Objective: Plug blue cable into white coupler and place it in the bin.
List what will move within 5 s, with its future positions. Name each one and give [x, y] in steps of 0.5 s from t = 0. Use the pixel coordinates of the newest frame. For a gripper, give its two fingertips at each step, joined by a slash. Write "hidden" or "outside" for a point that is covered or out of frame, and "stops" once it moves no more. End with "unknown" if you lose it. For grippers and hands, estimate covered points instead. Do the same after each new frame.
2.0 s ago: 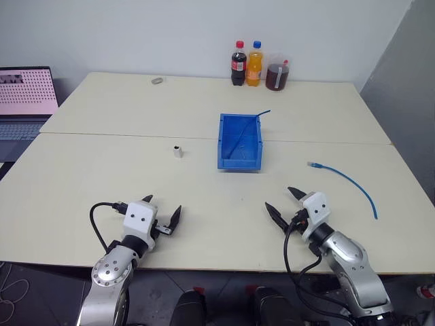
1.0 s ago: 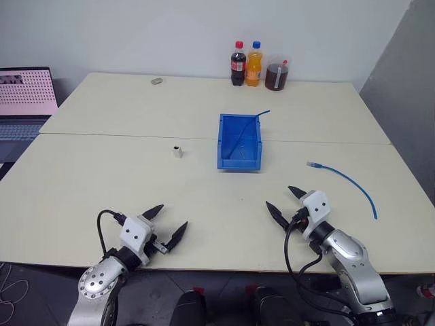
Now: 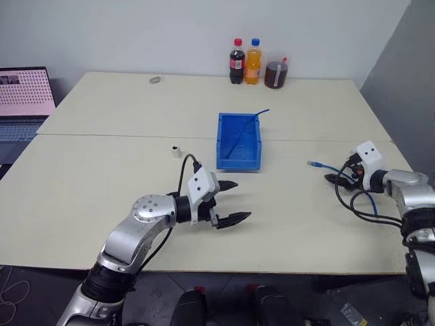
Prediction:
blue ethernet cable: [349, 179] [348, 182] [322, 192] [271, 204] [272, 203] [273, 203] [276, 202] [289, 196] [302, 190] [312, 183] [314, 186]
left gripper: [239, 185]/[251, 213] [231, 194]/[243, 223] [206, 216]/[216, 246] [189, 198]/[201, 221] [203, 195]/[212, 215] [218, 191]/[223, 210] [230, 192]/[233, 205] [236, 194]/[238, 203] [242, 195]/[243, 200] [246, 196]/[247, 199] [246, 197]/[247, 200]
right gripper: [324, 176]/[342, 167] [323, 177]/[329, 172] [300, 183]/[301, 180] [246, 200]/[248, 196] [245, 212]/[249, 199] [243, 224]/[251, 203] [243, 229]/[253, 204] [246, 217]/[258, 198] [249, 206]/[263, 192] [249, 197]/[262, 187] [248, 197]/[256, 190]

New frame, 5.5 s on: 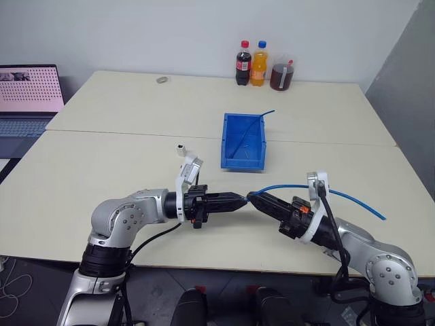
blue ethernet cable: [315, 188] [313, 188] [309, 189] [311, 184] [311, 179] [311, 179] [312, 179] [316, 180] [333, 190] [317, 186] [287, 176]
white coupler: [181, 150] [181, 150] [181, 150] [181, 150] [181, 150] [181, 150] [181, 150] [189, 157] [223, 192] [230, 211] [233, 213]
left gripper: [247, 199]/[247, 202] [244, 196]/[245, 202] [221, 187]/[230, 199] [169, 168]/[191, 178] [170, 155]/[192, 163] [174, 152]/[195, 157] [178, 149]/[194, 153] [188, 155]/[197, 160] [226, 192]/[231, 201] [232, 209]/[237, 221] [235, 210]/[239, 223]
right gripper: [247, 197]/[249, 194] [246, 199]/[249, 195] [245, 200]/[248, 195] [251, 192]/[253, 188] [249, 187]/[252, 183] [249, 187]/[252, 183] [250, 187]/[253, 183] [253, 188]/[257, 183] [263, 203]/[266, 198] [252, 205]/[254, 198] [230, 202]/[232, 196]

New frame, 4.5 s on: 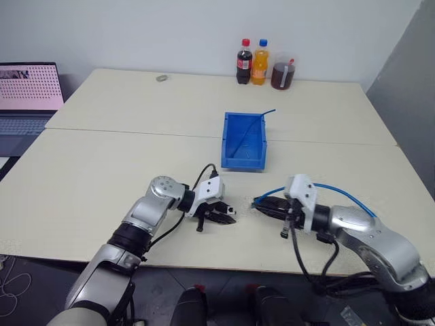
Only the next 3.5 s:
blue ethernet cable: [317, 186] [287, 176] [288, 177] [286, 177] [284, 177] [281, 177] [285, 141] [289, 106]
white coupler: [230, 211] [233, 213] [233, 213] [233, 213] [234, 213] [234, 213] [237, 176] [241, 139]
left gripper: [232, 209]/[237, 221] [235, 210]/[239, 223] [235, 210]/[239, 223] [235, 210]/[239, 223] [235, 210]/[239, 223] [235, 211]/[239, 223] [219, 182]/[228, 199] [204, 154]/[218, 175]
right gripper: [252, 205]/[254, 198] [230, 202]/[232, 196] [233, 207]/[235, 201] [233, 208]/[235, 202] [233, 208]/[234, 202] [232, 208]/[234, 202] [238, 170]/[240, 164] [244, 131]/[246, 126]

